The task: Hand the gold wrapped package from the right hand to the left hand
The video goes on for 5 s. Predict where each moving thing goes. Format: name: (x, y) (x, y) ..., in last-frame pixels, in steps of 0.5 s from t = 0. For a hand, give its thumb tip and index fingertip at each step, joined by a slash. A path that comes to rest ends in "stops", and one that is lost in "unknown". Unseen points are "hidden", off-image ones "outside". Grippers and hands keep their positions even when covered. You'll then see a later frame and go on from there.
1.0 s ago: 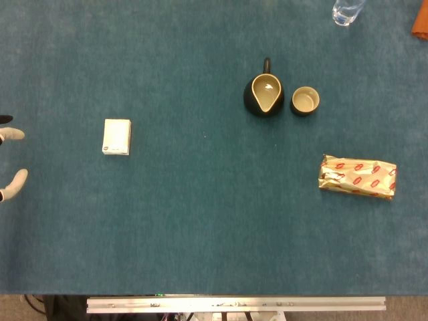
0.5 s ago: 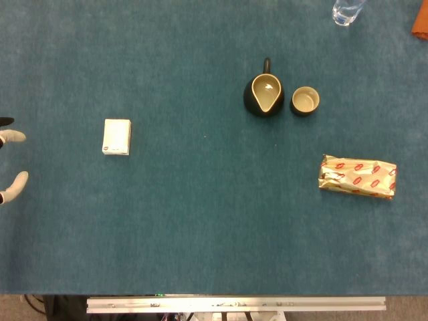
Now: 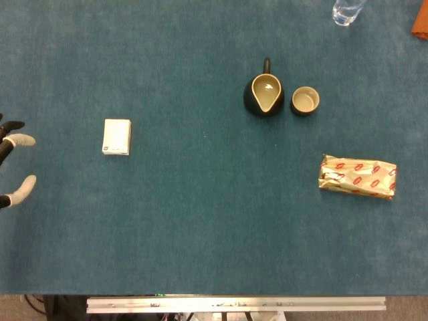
gold wrapped package: (358, 177) (358, 177) (358, 177) (358, 177) (358, 166) (354, 149) (329, 133) (283, 129) (243, 129) (215, 130) (199, 131)
left robot hand: (33, 177)/(33, 142) (32, 178)/(33, 142) (28, 178)/(29, 143) (25, 178)/(25, 143) (23, 178)/(23, 144) (37, 175)/(41, 140) (65, 166)/(72, 131) (94, 154)/(100, 122) (117, 152)/(123, 123) (140, 156)/(146, 130) (157, 158)/(161, 132)
right robot hand: outside (414, 201)/(401, 145) (389, 204)/(374, 152) (375, 201)/(361, 157) (373, 183)/(363, 152) (368, 167)/(359, 136) (346, 150)/(333, 119) (303, 142)/(285, 113) (263, 140)/(240, 113) (235, 138)/(213, 113) (218, 138)/(195, 115)

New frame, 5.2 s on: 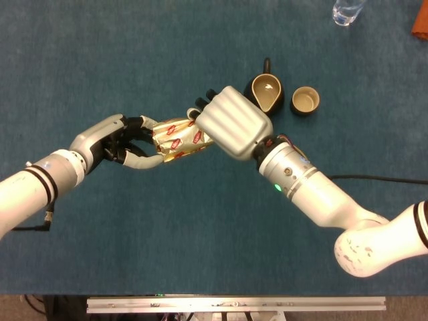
gold wrapped package: (196, 132) (191, 132) (188, 129) (186, 127) (184, 129) (183, 131) (182, 130) (180, 128) (174, 124) (167, 119) (163, 119)
left robot hand: (162, 158)/(165, 132) (160, 152)/(161, 129) (161, 150)/(159, 133) (166, 154)/(160, 137) (169, 154)/(163, 143) (172, 152)/(166, 150) (169, 149)/(167, 155) (166, 147)/(164, 158) (160, 143)/(156, 157) (151, 139)/(148, 152) (146, 139)/(144, 152)
right robot hand: (214, 138)/(191, 116) (208, 138)/(185, 116) (204, 135)/(182, 113) (202, 134)/(180, 112) (200, 135)/(177, 113) (199, 137)/(176, 115) (199, 138)/(176, 116) (196, 138)/(168, 109) (203, 131)/(170, 92) (231, 115)/(199, 79) (253, 114)/(220, 78)

